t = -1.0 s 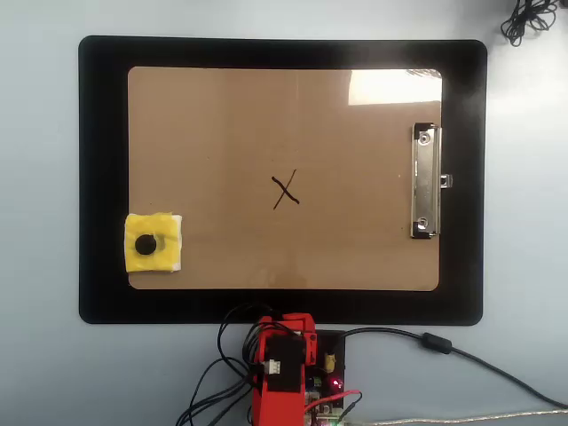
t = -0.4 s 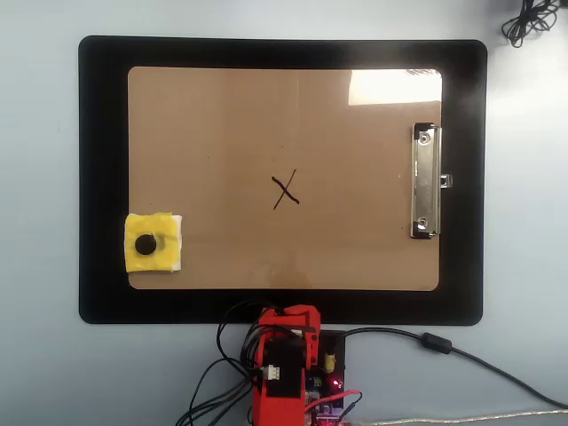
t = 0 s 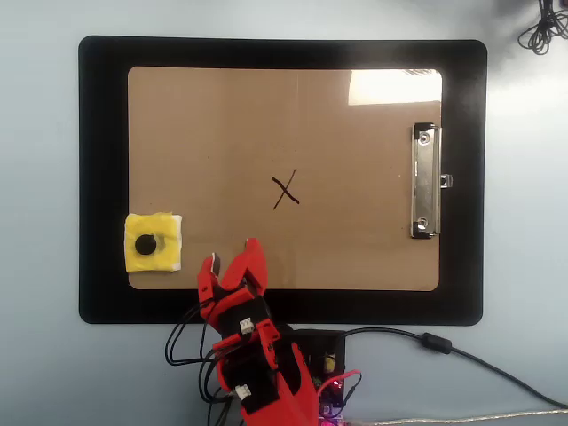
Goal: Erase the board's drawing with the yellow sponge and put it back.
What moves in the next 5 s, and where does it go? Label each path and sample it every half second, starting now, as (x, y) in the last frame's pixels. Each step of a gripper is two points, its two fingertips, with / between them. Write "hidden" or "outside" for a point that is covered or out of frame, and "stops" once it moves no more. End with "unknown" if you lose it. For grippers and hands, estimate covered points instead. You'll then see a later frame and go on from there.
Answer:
yellow sponge with black knob: (153, 242) (153, 242) (153, 242) (201, 240) (250, 237) (295, 224) (293, 197) (292, 185) (292, 189) (296, 193) (294, 188)
red robot gripper: (214, 254)/(249, 239) (121, 248)/(156, 224) (125, 244)/(155, 217) (179, 236)/(208, 219) (233, 228)/(260, 221) (282, 209)/(308, 211) (283, 180)/(304, 181) (285, 166)/(303, 167) (285, 168)/(303, 168) (291, 170)/(307, 170) (288, 165)/(304, 165)

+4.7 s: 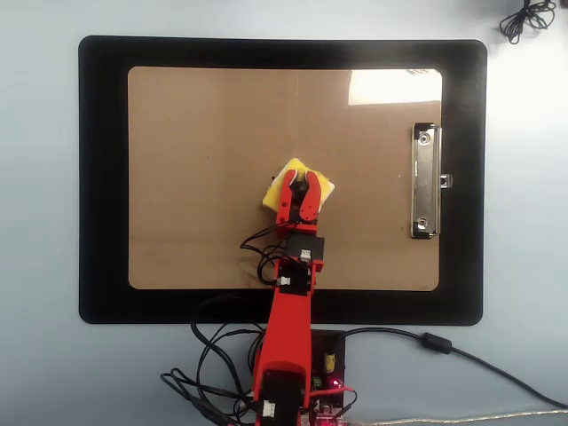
yellow sponge with black knob: (298, 194) (291, 184) (284, 174) (279, 167) (284, 175) (288, 183) (290, 199) (269, 222) (180, 229) (165, 239) (151, 250)
red robot gripper: (293, 170)/(309, 171) (285, 161)/(301, 161) (277, 151)/(292, 152) (272, 145)/(287, 145) (277, 152)/(291, 153) (282, 159)/(296, 160) (285, 175)/(299, 176) (261, 201)/(275, 200) (172, 217)/(187, 208) (216, 246)/(233, 238) (260, 275)/(279, 268)

